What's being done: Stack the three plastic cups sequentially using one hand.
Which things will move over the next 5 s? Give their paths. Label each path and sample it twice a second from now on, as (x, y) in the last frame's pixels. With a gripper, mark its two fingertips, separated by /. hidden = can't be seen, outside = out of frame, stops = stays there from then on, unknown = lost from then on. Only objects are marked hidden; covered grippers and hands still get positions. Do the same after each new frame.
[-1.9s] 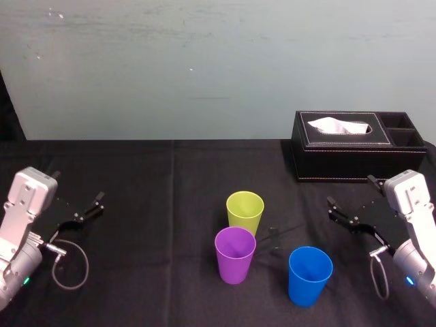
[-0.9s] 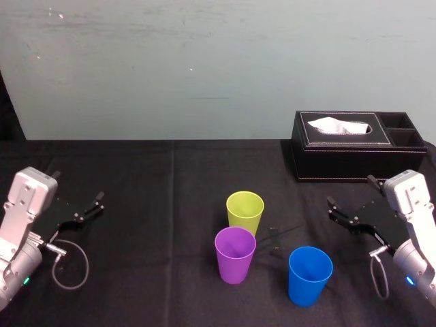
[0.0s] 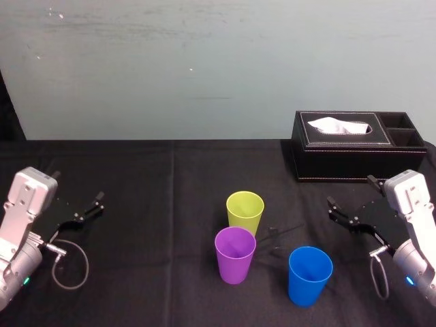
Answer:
robot's right gripper: (330, 197)/(368, 178) (330, 197)/(368, 178) (330, 197)/(368, 178) (330, 197)/(368, 178) (330, 197)/(368, 178) (330, 197)/(368, 178) (331, 196)/(368, 178) (346, 196)/(385, 178) (379, 247)/(419, 225) (366, 312)/(401, 283) (338, 322)/(372, 295)

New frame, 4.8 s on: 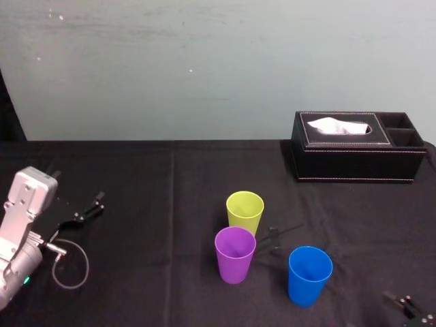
blue plastic cup: (309, 276) (309, 276) (309, 276) (309, 276) (309, 276) (309, 276) (309, 276) (310, 266) (310, 257) (308, 226) (288, 195)
robot's right gripper: (347, 325)/(381, 296) (323, 315)/(356, 289) (304, 301)/(338, 277) (293, 291)/(325, 266) (286, 283)/(318, 259) (283, 281)/(315, 258) (282, 280)/(315, 257) (284, 278)/(312, 258) (287, 273)/(311, 256) (288, 224)/(313, 210) (261, 181)/(286, 168)

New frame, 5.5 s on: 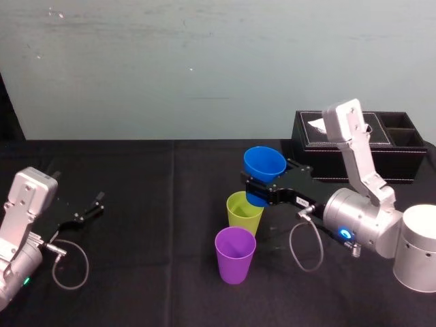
blue plastic cup: (263, 175) (254, 177) (248, 180) (245, 182) (245, 186) (245, 190) (246, 191) (245, 199) (245, 213) stops
robot's right gripper: (243, 173)/(267, 162) (234, 176)/(258, 164) (228, 178)/(252, 166) (226, 181)/(249, 169) (226, 184)/(249, 172) (226, 190)/(250, 179) (228, 189)/(251, 178) (225, 191)/(254, 177) (225, 185)/(257, 169) (244, 193)/(277, 175) (276, 246)/(307, 223)

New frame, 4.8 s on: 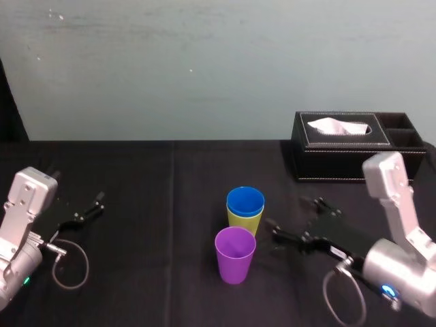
purple plastic cup: (235, 254) (235, 254) (235, 254) (235, 254) (235, 254) (235, 254) (235, 254) (235, 253) (235, 251) (235, 249) (234, 230)
robot's right gripper: (267, 222)/(299, 202) (271, 273)/(302, 247) (252, 291)/(282, 263) (237, 288)/(267, 260) (229, 278)/(261, 252) (224, 270)/(256, 247) (219, 265)/(251, 242) (216, 263)/(248, 240) (218, 261)/(246, 242) (221, 258)/(244, 242) (219, 240)/(243, 223)

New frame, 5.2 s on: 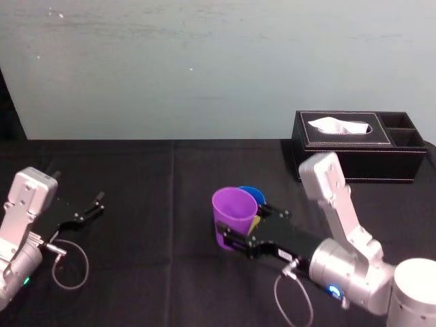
purple plastic cup: (233, 217) (238, 179) (249, 172) (249, 176) (249, 182) (247, 187) (246, 200) (245, 208) stops
robot's right gripper: (219, 223)/(242, 206) (224, 183)/(248, 168) (234, 174)/(258, 161) (235, 179)/(258, 167) (235, 185)/(259, 173) (233, 192)/(257, 180) (232, 192)/(259, 178) (229, 194)/(262, 177) (258, 164)/(293, 154) (298, 199)/(336, 195) (303, 217)/(343, 212)

